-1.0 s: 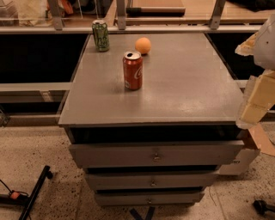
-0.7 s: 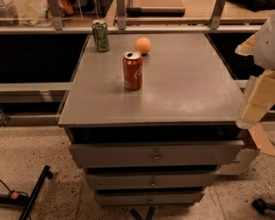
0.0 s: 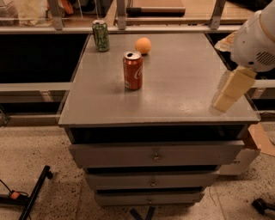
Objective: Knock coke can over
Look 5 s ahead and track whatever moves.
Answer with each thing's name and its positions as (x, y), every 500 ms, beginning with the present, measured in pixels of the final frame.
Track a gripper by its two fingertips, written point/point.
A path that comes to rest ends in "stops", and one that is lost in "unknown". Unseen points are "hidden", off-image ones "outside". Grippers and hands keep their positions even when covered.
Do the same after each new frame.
robot gripper: (215, 111)/(216, 47) (205, 109)/(211, 48) (196, 107)/(205, 49) (185, 104)/(198, 51) (171, 101)/(188, 54) (160, 98)/(177, 56) (149, 96)/(166, 59) (137, 94)/(155, 61) (128, 93)/(145, 61) (122, 86)/(135, 64) (122, 82)/(131, 67)

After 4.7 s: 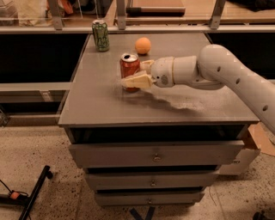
red coke can: (130, 73) (131, 74) (134, 71) (138, 66) (142, 61) (145, 61) (151, 65) (158, 70) (165, 75) (167, 79) (163, 88)
robot gripper: (122, 82)/(131, 66) (123, 82)/(132, 67) (127, 79)/(135, 65) (132, 75)/(138, 62) (136, 72)/(141, 58) (142, 74)/(146, 61) (150, 78)/(153, 64) (158, 82)/(159, 68) (167, 86)/(166, 72) (170, 89)/(169, 71) (171, 92)/(169, 66)

